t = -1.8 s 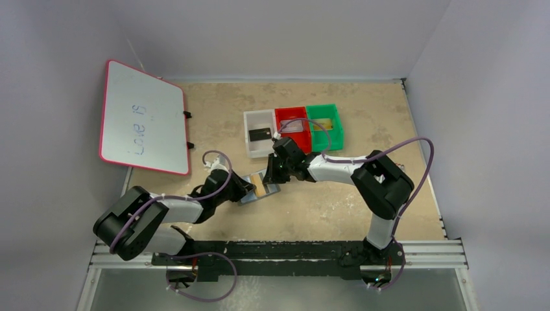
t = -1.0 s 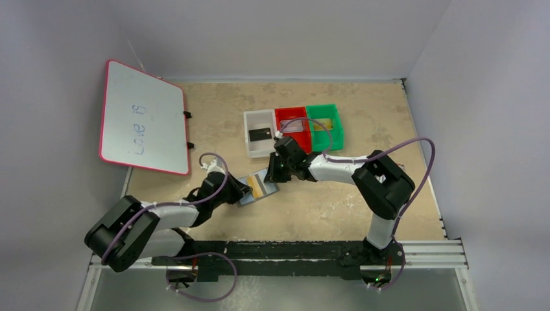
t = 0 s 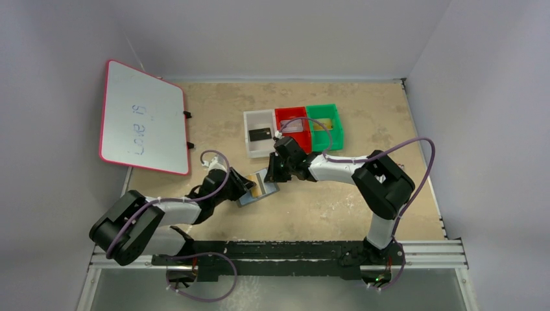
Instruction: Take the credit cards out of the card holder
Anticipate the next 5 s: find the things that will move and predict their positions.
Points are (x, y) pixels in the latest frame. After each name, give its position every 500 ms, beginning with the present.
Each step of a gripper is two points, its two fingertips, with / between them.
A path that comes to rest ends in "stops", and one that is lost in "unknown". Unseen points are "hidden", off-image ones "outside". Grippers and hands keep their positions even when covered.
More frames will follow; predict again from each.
gold card with black stripe: (254, 186) (252, 188) (249, 189) (247, 189) (249, 181) (252, 175) (255, 171) (259, 166) (264, 160) (275, 148) hidden
robot's left gripper: (252, 186)/(255, 184) (253, 186)/(253, 186) (249, 186)/(249, 186) (243, 188)/(243, 188) (247, 179)/(247, 179) (249, 175)/(249, 175) (253, 170)/(253, 170) (255, 166)/(255, 166) (255, 165)/(256, 165) (246, 164)/(254, 161) (240, 166)/(251, 161)
robot's right gripper: (265, 181)/(266, 181) (265, 180)/(266, 180) (265, 180)/(267, 180) (265, 179)/(267, 180) (259, 170)/(265, 170) (265, 168)/(273, 169) (261, 168)/(266, 169) (263, 167)/(265, 167) (266, 165)/(266, 165) (273, 156)/(273, 156) (312, 123)/(312, 123)

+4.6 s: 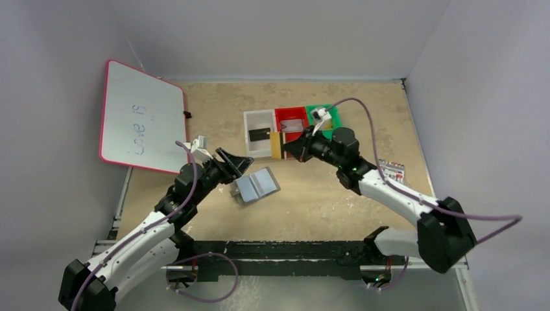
gold card with black stripe: (278, 145) hidden (318, 125) (318, 125) (318, 126) (315, 128) (310, 131) (309, 130) (309, 130) (311, 130) hidden
row of white, red and green bins: (293, 131) (293, 131) (293, 131) (293, 131) (293, 131) (291, 131) (287, 132) (284, 132) stops
robot's left gripper: (244, 163)/(252, 158) (240, 166)/(251, 161) (238, 168)/(251, 163) (236, 172)/(250, 165) (236, 172)/(251, 165) (237, 172)/(251, 166) (237, 172)/(251, 165) (237, 172)/(251, 165) (236, 170)/(250, 164) stops
robot's right gripper: (281, 146)/(281, 146) (316, 124)/(316, 124) (324, 114)/(324, 114) (318, 122)/(318, 122) (321, 125)/(321, 125) (315, 129)/(315, 129) (307, 132)/(307, 132) (309, 126)/(309, 126) (313, 121)/(313, 121) stops

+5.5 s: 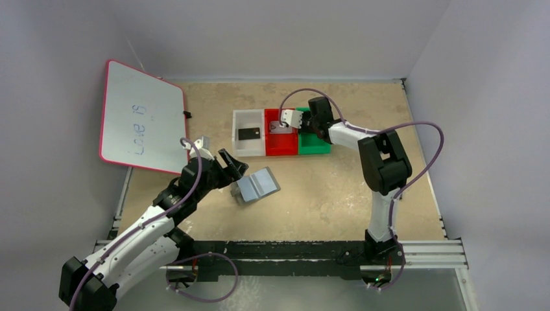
robot's left gripper: (233, 172)/(247, 165) (233, 172)/(247, 165) (233, 172)/(247, 166) (234, 173)/(248, 166) (237, 176)/(251, 169) (230, 184)/(246, 177) (227, 189)/(243, 184) (232, 190)/(238, 188) (236, 189)/(238, 188) (237, 188)/(239, 188) (232, 185)/(237, 183)
robot's right gripper: (308, 121)/(308, 121) (307, 125)/(308, 121) (307, 126)/(308, 120) (307, 124)/(310, 117) (296, 110)/(307, 105) (267, 173)/(274, 173) (265, 179)/(270, 179) (265, 183)/(267, 183) (261, 181)/(263, 181) (257, 182)/(259, 182) (263, 180)/(267, 179)

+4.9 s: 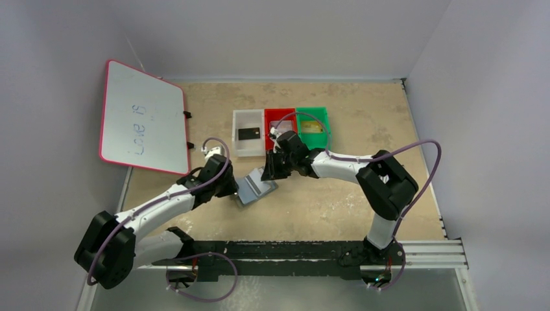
robot's left gripper: (234, 188)/(238, 186) (232, 176)/(240, 173) (249, 181)/(256, 177) (248, 188)/(255, 183) (248, 189)/(255, 183) (252, 188)/(257, 183) (253, 187)/(254, 185) (252, 188)/(252, 188) stops

